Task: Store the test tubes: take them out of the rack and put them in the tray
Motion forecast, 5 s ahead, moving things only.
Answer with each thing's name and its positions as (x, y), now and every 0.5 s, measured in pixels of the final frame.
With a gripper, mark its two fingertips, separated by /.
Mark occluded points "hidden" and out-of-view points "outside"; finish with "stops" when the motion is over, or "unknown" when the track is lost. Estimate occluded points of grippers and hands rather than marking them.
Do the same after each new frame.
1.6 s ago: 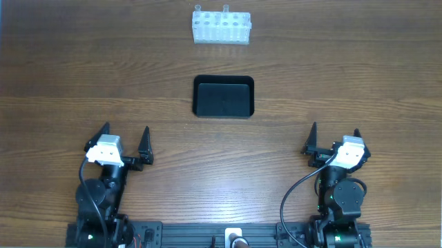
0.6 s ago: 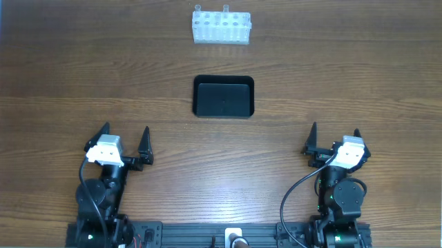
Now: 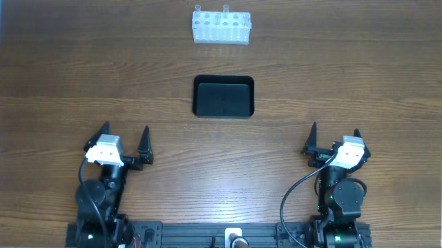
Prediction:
clear test tube: (198, 19) (198, 19) (198, 19) (198, 19) (198, 19) (198, 19) (199, 19) (199, 19) (199, 19) hidden (199, 73)
robot's left gripper: (109, 123)/(146, 126) (106, 85)/(144, 87) (147, 25)/(182, 29) (178, 7)/(210, 11) (179, 7)/(208, 8) (188, 6)/(203, 7) (195, 5)/(203, 6) (197, 5)/(201, 6) (196, 4)/(200, 4) outside (199, 65)/(203, 65)

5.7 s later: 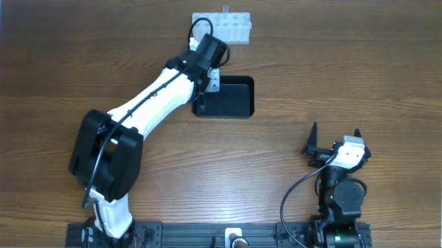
clear test tube: (224, 32) (224, 32) hidden hidden hidden hidden hidden hidden hidden (215, 90) (214, 98)
robot's left gripper: (201, 78)/(205, 78) (200, 73)/(212, 72) (203, 16)/(222, 14) (205, 17)/(223, 17) (211, 13)/(223, 13) (216, 13)/(219, 13) (216, 10)/(220, 10) outside (211, 65)/(214, 65) (213, 74)/(216, 74) (211, 76)/(219, 75)

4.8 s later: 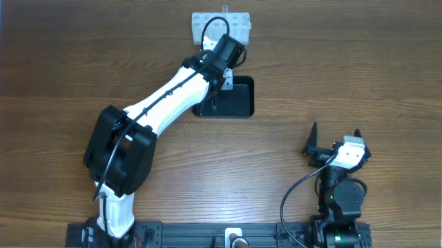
robot's left gripper: (213, 76)/(217, 75) (204, 68)/(219, 67) (81, 31)/(128, 25) (95, 110)/(134, 111) (108, 123)/(144, 124) stops
robot's right gripper: (317, 123)/(355, 129) (317, 123)/(355, 129) (317, 123)/(355, 129) (317, 123)/(355, 129) (317, 123)/(355, 129) (317, 123)/(355, 129) (317, 123)/(355, 129) (317, 123)/(355, 129) (318, 114)/(357, 120) (284, 66)/(320, 63) (210, 45)/(243, 39)

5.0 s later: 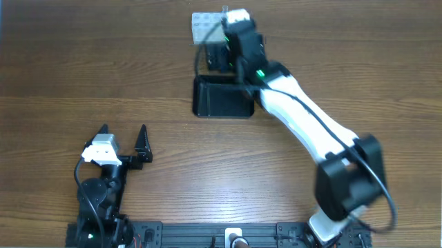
clear test tube: (225, 19) hidden hidden hidden hidden hidden hidden hidden hidden (222, 81) (218, 91)
robot's right gripper: (210, 45)/(243, 39) (201, 13)/(233, 12) (205, 10)/(233, 10) (212, 11)/(232, 11) (220, 10)/(231, 10) (223, 13)/(228, 12) (224, 12)/(227, 12) outside (240, 25)/(242, 25) (223, 70)/(225, 71) (221, 80)/(223, 80)

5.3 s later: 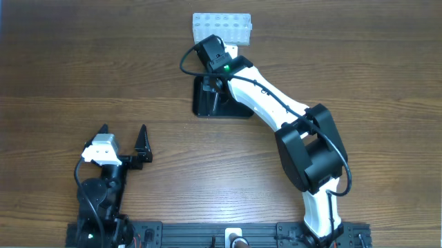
clear test tube: (248, 33) hidden hidden hidden hidden hidden hidden hidden hidden hidden (230, 94)
robot's right gripper: (216, 81)/(225, 82) (209, 63)/(233, 63) (226, 15)/(259, 14) (237, 16)/(264, 15) (244, 19)/(256, 18) (246, 18)/(252, 17) (247, 17)/(249, 17) (248, 5)/(250, 5) (258, 12)/(261, 12) (236, 67)/(238, 67) (233, 76)/(235, 76)

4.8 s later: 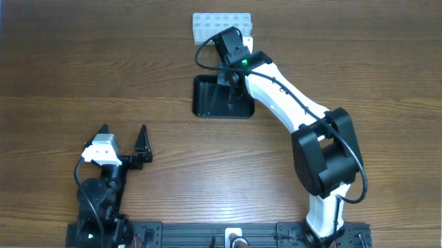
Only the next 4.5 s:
clear test tube: (231, 90) (228, 98) (227, 100) (230, 100) (234, 102) (238, 103) stops
robot's right gripper: (234, 74)/(236, 74) (225, 79)/(234, 80) (220, 72)/(252, 72) (328, 72)/(379, 77) (324, 118)/(369, 120) (303, 122)/(342, 121) (306, 123)/(345, 124) (301, 127)/(339, 124) stops

